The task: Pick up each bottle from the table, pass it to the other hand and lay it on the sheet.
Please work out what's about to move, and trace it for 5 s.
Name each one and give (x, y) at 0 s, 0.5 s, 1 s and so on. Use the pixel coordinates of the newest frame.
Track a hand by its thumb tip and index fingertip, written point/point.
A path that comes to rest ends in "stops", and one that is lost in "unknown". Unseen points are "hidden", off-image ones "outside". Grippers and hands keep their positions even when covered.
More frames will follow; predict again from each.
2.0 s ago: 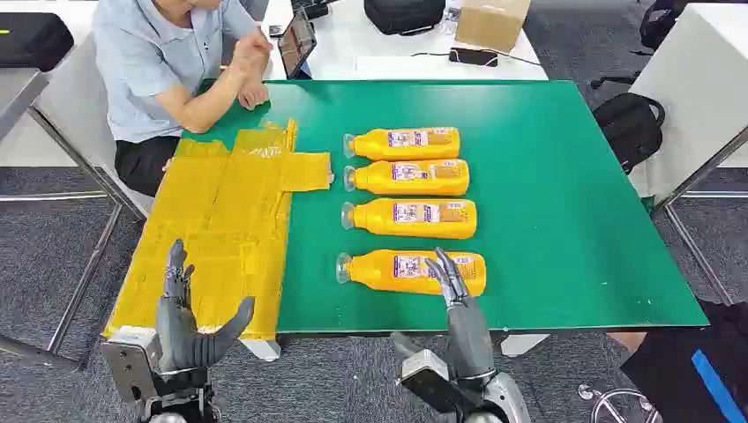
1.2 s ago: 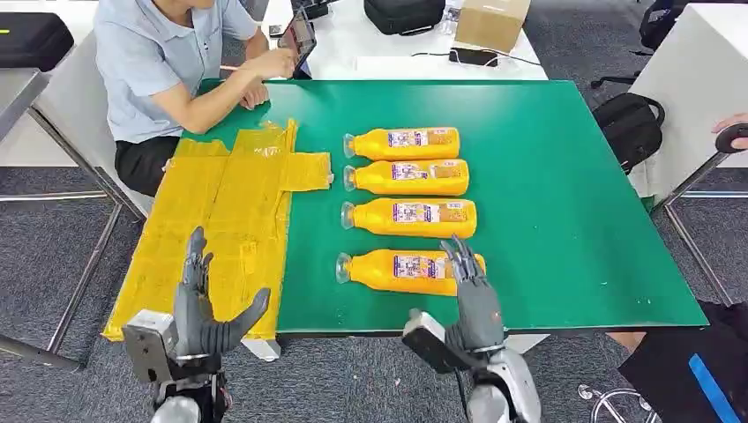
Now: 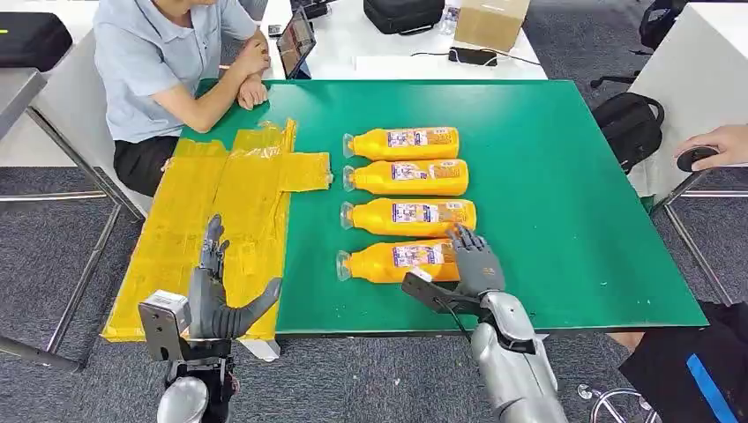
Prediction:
orange juice bottle: (413, 261) (403, 256) (394, 256) (384, 262) (381, 262) (381, 262) (381, 262) (389, 220) (394, 220) (394, 220) (347, 232)
orange juice bottle: (413, 217) (403, 210) stops
left robot hand: (278, 279)/(217, 215) (278, 279)/(217, 215) (278, 279)/(217, 215) (277, 278)/(216, 213) (269, 274)/(207, 211) (268, 273)/(205, 210) (268, 273)/(203, 210) (318, 304)/(276, 223) (322, 306)/(282, 224) (323, 307)/(284, 224) (308, 314)/(281, 232)
right robot hand: (423, 280)/(450, 231) (415, 271)/(436, 221) (411, 273)/(424, 230) (407, 281)/(417, 239) (409, 286)/(418, 243) (409, 286)/(418, 243) (409, 286)/(418, 243) (403, 263)/(425, 213) (409, 263)/(432, 209) (410, 264)/(434, 209) (365, 275)/(383, 221)
operator's right hand: (692, 167)/(676, 152) (681, 179)/(671, 162) (683, 183)/(666, 171) (702, 162)/(685, 152) (735, 151)/(713, 149) (739, 167)/(721, 168) (730, 175)/(715, 173) (739, 173)/(722, 175) (731, 219)/(708, 228) (726, 260)/(703, 265) (732, 279)/(707, 282)

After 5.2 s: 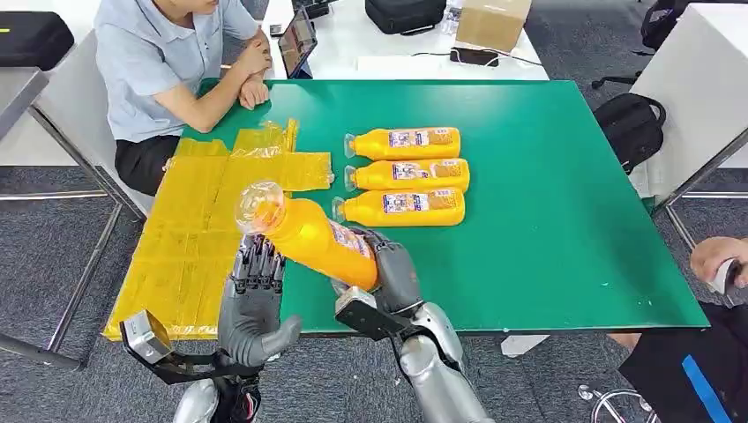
orange juice bottle: (316, 240) (313, 255) (290, 287) (284, 293) (292, 299) (294, 299) (283, 278) (253, 234) (220, 219) (203, 233) (213, 252)
left robot hand: (297, 318)/(278, 237) (290, 325)/(282, 247) (325, 310)/(288, 222) (321, 313)/(286, 227) (320, 321)/(298, 266) (322, 321)/(299, 269) (310, 302)/(279, 254) (277, 260)/(235, 215) (244, 244)/(219, 195) (233, 256)/(225, 206) (238, 273)/(235, 224)
right robot hand: (334, 282)/(349, 229) (330, 296)/(342, 243) (324, 331)/(317, 265) (320, 332)/(311, 269) (320, 349)/(312, 264) (319, 351)/(311, 267) (339, 334)/(337, 255) (393, 293)/(402, 218) (418, 276)/(432, 195) (408, 282)/(411, 195) (403, 283)/(400, 196)
seated person's hand, left in image: (261, 39)/(270, 48) (261, 39)/(270, 48) (261, 39)/(270, 48) (261, 39)/(270, 48) (261, 39)/(270, 48) (261, 39)/(270, 48) (261, 39)/(270, 48) (261, 39)/(270, 48) (261, 39)/(270, 48) (261, 40)/(271, 49) (280, 71)/(287, 82)
operator's right hand: (736, 282)/(709, 284) (740, 292)/(718, 289) (735, 297)/(714, 291) (739, 300)/(705, 293) (741, 297)/(705, 293) (726, 251)/(693, 247) (717, 222)/(685, 217) (726, 225)/(698, 219) (744, 227)/(723, 223) (744, 222)/(726, 220) (740, 224)/(716, 223)
operator's left hand: outside outside outside outside outside outside outside outside (691, 304)/(662, 312) (681, 287)/(651, 293) (698, 272)/(667, 276)

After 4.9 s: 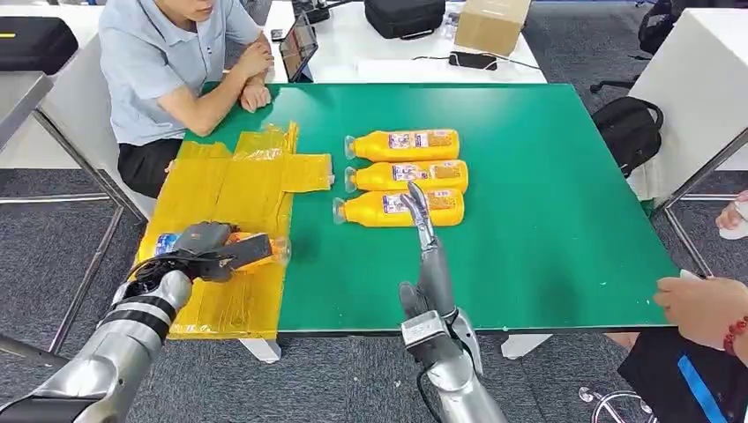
orange juice bottle: (213, 251) (213, 255) (212, 256) (212, 255) (208, 249) (230, 132) stops
orange juice bottle: (399, 208) (399, 208) (411, 248) (413, 264) (413, 263) (413, 263) (407, 261) (401, 259) (395, 260) stops
left robot hand: (237, 271)/(231, 226) (240, 279)/(248, 216) (254, 290)/(254, 221) (285, 236)/(245, 150) (194, 245)/(140, 193) (191, 277)/(131, 219) (213, 278)/(151, 209) (235, 279)/(171, 200) (246, 280)/(183, 197) stops
right robot hand: (404, 284)/(402, 196) (396, 279)/(390, 195) (392, 282)/(387, 197) (366, 308)/(375, 214) (388, 287)/(417, 216) (449, 307)/(463, 243) (441, 305)/(451, 242) (432, 302)/(438, 240) (424, 297)/(425, 236) (417, 290)/(414, 231) (410, 280)/(413, 230)
seated person's hand, left in image: (263, 43)/(272, 53) (346, 183)/(346, 201) (365, 237)/(356, 252) (359, 248)/(352, 268) (251, 243)/(237, 259) (264, 126)/(256, 143) (255, 148)/(248, 161) (247, 169)/(240, 180) (244, 178)/(238, 187) stops
operator's right hand: (740, 223)/(716, 223) (740, 229)/(712, 222) (739, 229)/(713, 222) (742, 176)/(721, 168) (712, 172)/(698, 153) (680, 186)/(660, 169) (668, 190)/(648, 172) (656, 194)/(635, 174) (656, 193)/(635, 174) (640, 198)/(626, 180) (638, 200)/(624, 189)
operator's left hand: (692, 278)/(659, 283) (725, 249)/(698, 250) (746, 238)/(737, 245) outside outside outside outside outside outside outside outside

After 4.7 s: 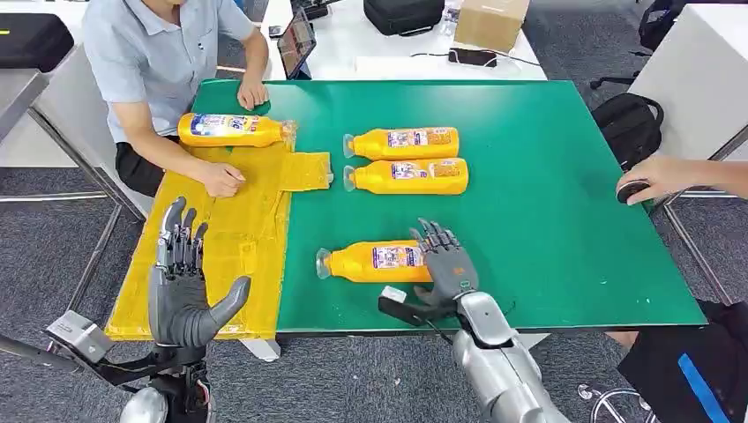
orange juice bottle: (393, 262) (393, 252) (376, 243) (396, 214) (394, 212) (353, 243) (280, 299) (276, 302) (275, 305) (260, 272) (246, 239)
left robot hand: (245, 278)/(182, 197) (242, 276)/(177, 197) (249, 270)/(183, 194) (319, 309)/(273, 238) (347, 324)/(310, 249) (344, 323)/(311, 245) (318, 313)/(288, 237) (312, 316)/(285, 253) (306, 319)/(284, 270) (287, 290)/(262, 240) (268, 261)/(240, 211)
right robot hand: (415, 289)/(411, 229) (406, 275)/(413, 230) (398, 279)/(403, 233) (399, 259)/(422, 214) (394, 259)/(420, 213) (366, 288)/(380, 234) (317, 339)/(309, 273) (312, 346)/(303, 274) (309, 354)/(299, 275) (326, 343)/(322, 258) (343, 332)/(344, 240)
seated person's hand, left in image: (243, 178)/(237, 187) (246, 181)/(240, 190) (237, 181)/(233, 191) (235, 178)/(232, 189) (237, 178)/(233, 188) (239, 178)/(235, 188) (241, 178)/(236, 187) (241, 178)/(236, 187) (241, 178)/(236, 187) (234, 168)/(232, 178) (228, 158)/(229, 168)
operator's right hand: (628, 202)/(618, 185) (645, 199)/(627, 191) (714, 205)/(684, 199) (739, 242)/(716, 243) (743, 285)/(723, 281) (743, 312)/(723, 302) (739, 315)/(717, 303) (736, 309)/(715, 298) (733, 301)/(713, 292) (738, 287)/(724, 276) (744, 272)/(734, 261)

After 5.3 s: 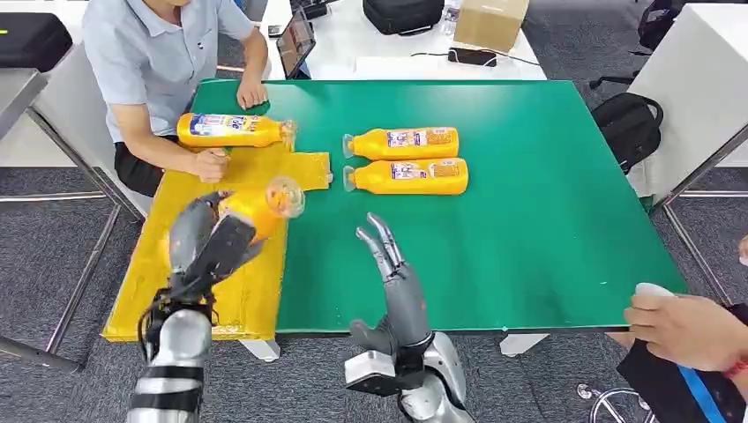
orange juice bottle: (237, 220) (237, 237) (251, 247) (252, 247) (252, 248) (252, 249) (247, 226) (234, 183) (228, 171) stops
orange juice bottle: (410, 176) (410, 176) (410, 176) (414, 208) (418, 240) (420, 263) (420, 263) (416, 262) (410, 259) stops
left robot hand: (257, 244)/(227, 193) (259, 259)/(252, 211) (278, 269)/(277, 207) (231, 238)/(198, 182) (184, 207)/(119, 158) (158, 200)/(58, 153) (191, 238)/(82, 186) (228, 245)/(145, 190) (250, 249)/(179, 192) (256, 252)/(189, 197) (269, 259)/(211, 202)
right robot hand: (353, 325)/(358, 230) (344, 335)/(339, 236) (337, 340)/(326, 238) (333, 350)/(332, 248) (330, 361)/(337, 258) (355, 348)/(374, 256) (420, 306)/(448, 241) (426, 305)/(446, 245) (427, 297)/(439, 237) (428, 293)/(442, 231) (427, 285)/(450, 224)
seated person's hand, left in image: (224, 152)/(227, 162) (201, 125)/(206, 133) (208, 137)/(213, 145) (264, 176)/(264, 190) (320, 215)/(314, 235) (354, 236)/(345, 263) (313, 210)/(302, 235) (272, 185)/(256, 203) (243, 189)/(229, 209) (186, 229)/(176, 252) (175, 235)/(167, 260)
operator's right hand: (746, 263)/(741, 251) (746, 259)/(743, 249) (746, 262)/(736, 251) (742, 230)/(727, 217) (737, 198)/(718, 184) (726, 176)/(705, 160) (696, 185)/(678, 169) (679, 192)/(662, 174) (667, 185)/(652, 167) (641, 178)/(628, 162) (617, 197)/(602, 182)
operator's left hand: (669, 297)/(632, 300) (657, 280)/(623, 287) (707, 251)/(654, 268) outside outside outside outside outside outside outside outside

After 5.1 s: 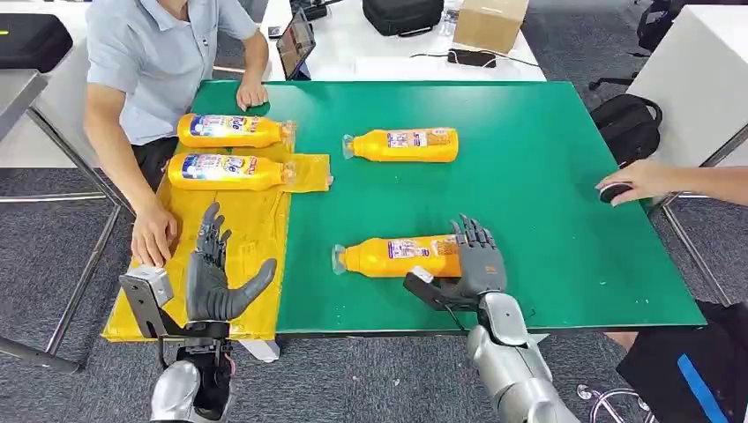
orange juice bottle: (407, 256) (403, 253) (390, 257) (378, 243) (389, 205) (408, 191) (354, 227) (326, 247) (313, 252) (288, 257) (282, 254)
left robot hand: (272, 261)/(216, 203) (279, 263)/(228, 209) (280, 261)/(230, 207) (268, 252)/(209, 200) (243, 240)/(169, 193) (273, 269)/(216, 205) (329, 308)/(291, 238) (337, 315)/(302, 251) (333, 302)/(296, 226) (326, 283)/(289, 198) (317, 278)/(296, 210)
right robot hand: (427, 283)/(452, 222) (420, 277)/(442, 224) (412, 278)/(425, 230) (405, 271)/(414, 226) (407, 247)/(424, 204) (413, 235)/(441, 193) (371, 265)/(388, 213) (342, 281)/(352, 223) (329, 290)/(336, 230) (313, 304)/(314, 239) (309, 305)/(311, 238)
operator's right hand: (612, 202)/(597, 187) (611, 208)/(597, 195) (623, 200)/(608, 191) (652, 177)/(633, 179) (696, 169)/(669, 182) (728, 213)/(694, 226) (735, 254)/(701, 263) (736, 291)/(709, 297) (739, 316)/(716, 318) (740, 328)/(717, 324) (736, 325)/(714, 322)

